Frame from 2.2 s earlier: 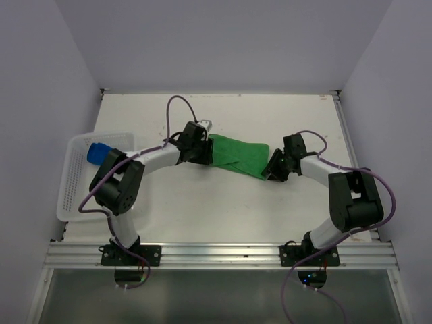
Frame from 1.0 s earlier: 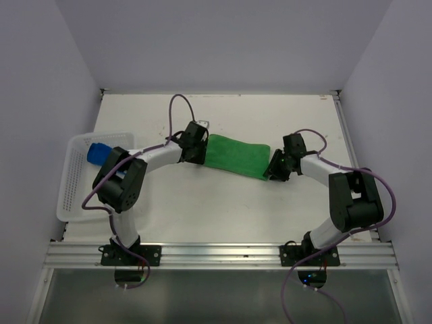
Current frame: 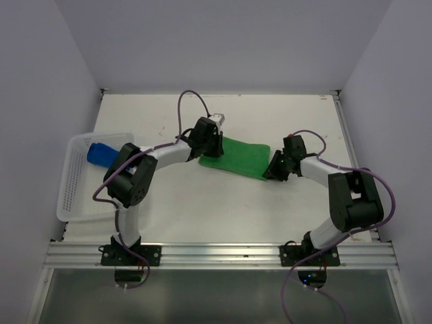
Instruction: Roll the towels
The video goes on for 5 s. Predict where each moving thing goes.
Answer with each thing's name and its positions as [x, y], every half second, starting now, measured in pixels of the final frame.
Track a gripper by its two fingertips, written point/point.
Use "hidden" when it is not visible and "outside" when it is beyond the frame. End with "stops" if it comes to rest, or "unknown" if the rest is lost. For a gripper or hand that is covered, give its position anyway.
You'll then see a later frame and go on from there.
green towel: [236, 157] [228, 163] [218, 178] [215, 186] stops
robot's left gripper: [220, 152]/[223, 153] [214, 162]/[216, 162] [197, 189]/[200, 189] [199, 168]/[210, 167] [233, 163]/[242, 163] [240, 176]/[245, 177] [241, 175]/[248, 176] [243, 167]/[251, 168] [242, 170]/[251, 171] [244, 165]/[253, 166] [244, 167]/[254, 169]
robot's right gripper: [264, 175]/[267, 177] [260, 176]/[264, 178] [247, 190]/[250, 191] [248, 197]/[255, 198] [250, 195]/[256, 197] [252, 199]/[257, 200] [252, 198]/[256, 199] [250, 196]/[256, 198] [250, 196]/[252, 197] stops

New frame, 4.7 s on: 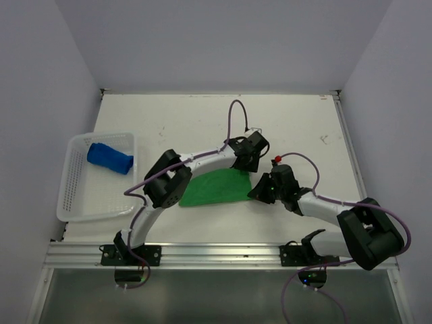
robot's left gripper: [244, 168]/[253, 170] [244, 164]/[254, 166] [239, 167]/[250, 169] [239, 169]/[249, 171] [241, 170]/[244, 170] [249, 169]/[249, 169] [250, 163]/[250, 163] [253, 163]/[253, 163] [253, 161]/[253, 161] [247, 162]/[247, 162] [243, 164]/[243, 164]
robot's right gripper: [249, 195]/[250, 195] [247, 194]/[249, 195] [247, 194]/[248, 195] [246, 194]/[247, 194] [247, 195]/[248, 195] [255, 197]/[256, 197] [258, 194]/[259, 194] [263, 193]/[264, 193] [260, 193]/[261, 193] [256, 194]/[257, 193] [249, 196]/[250, 196]

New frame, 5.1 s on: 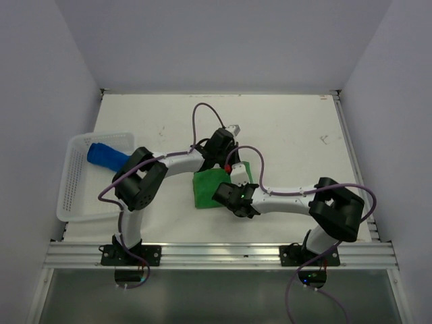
robot's left gripper: [241, 166]/[241, 166] [239, 166]/[239, 166] [234, 162]/[234, 162] [234, 162]/[234, 162] [235, 163]/[235, 163] [234, 163]/[234, 163] [229, 162]/[236, 163] [235, 150]/[245, 149] [235, 165]/[246, 164] [235, 163]/[246, 164] [237, 165]/[243, 167]
robot's right gripper: [248, 197]/[249, 197] [246, 196]/[247, 196] [243, 193]/[250, 193] [246, 177]/[258, 180] [242, 185]/[254, 188] [245, 186]/[248, 186] stops

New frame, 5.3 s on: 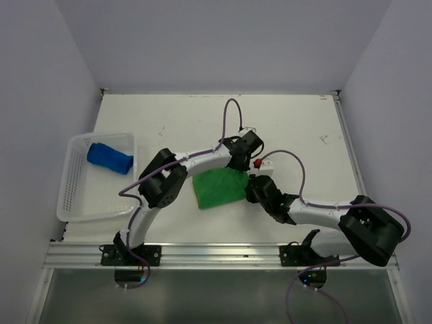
green towel: [221, 186] [221, 192] [219, 192] [218, 192] [216, 191] [215, 191] [214, 191] stops
robot's left gripper: [239, 167]/[242, 168] [239, 170]/[242, 170] [238, 173]/[240, 172] [235, 174]/[236, 174] [228, 176]/[230, 176] [226, 176]/[228, 176] [226, 174]/[228, 174] [224, 172]/[226, 172] stops
robot's right gripper: [246, 189]/[249, 189] [246, 194]/[249, 193] [241, 198]/[244, 197] [234, 200]/[236, 199] [230, 202]/[231, 200] [229, 203]/[231, 201] [226, 209]/[232, 204] [237, 195]/[246, 193] [232, 188]/[242, 188] [227, 194]/[237, 195] [229, 195]/[232, 195]

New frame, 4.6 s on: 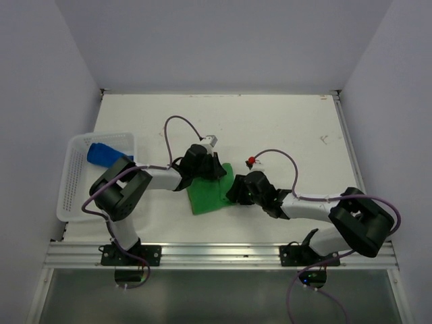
green towel: [212, 190] [211, 191] [211, 192] [209, 193] [207, 194] [207, 196] stops
robot's left gripper: [223, 172]/[225, 172] [220, 172]/[223, 172] [212, 169]/[219, 170] [206, 165]/[214, 165] [207, 163]/[215, 163] [209, 178]/[215, 178] [208, 175]/[214, 175] [212, 179]/[217, 179] [218, 185]/[223, 186] [216, 193]/[220, 193] [215, 192]/[218, 192]
robot's right gripper: [227, 195]/[236, 195] [229, 195]/[232, 195] [230, 195]/[233, 195] [225, 200]/[228, 198] [221, 204]/[224, 202] [218, 207]/[220, 205] [219, 207]/[220, 205] [218, 208]/[220, 205] [218, 208]/[220, 205] [219, 208]/[220, 206] [214, 211]/[219, 205]

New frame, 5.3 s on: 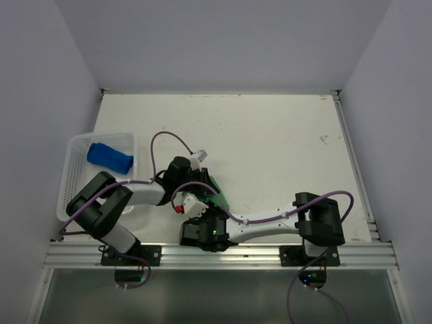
green towel: [206, 200] [205, 201] [204, 202] [204, 203] [202, 204] [201, 205] [201, 206] stops
robot's left gripper: [216, 191]/[218, 191] [216, 191]/[218, 191] [215, 191]/[218, 192] [214, 192]/[216, 193] [211, 190]/[215, 190] [212, 176]/[217, 177] [211, 183]/[216, 184] [206, 196]/[210, 196] stops
robot's right gripper: [213, 215]/[220, 207] [220, 215]/[229, 208] [219, 201]/[230, 199] [215, 209]/[225, 207] [218, 208]/[220, 208] [215, 213]/[217, 212] [213, 215]/[215, 213] [213, 216]/[215, 214] [205, 221]/[219, 212] [211, 212]/[224, 208] [210, 215]/[215, 214]

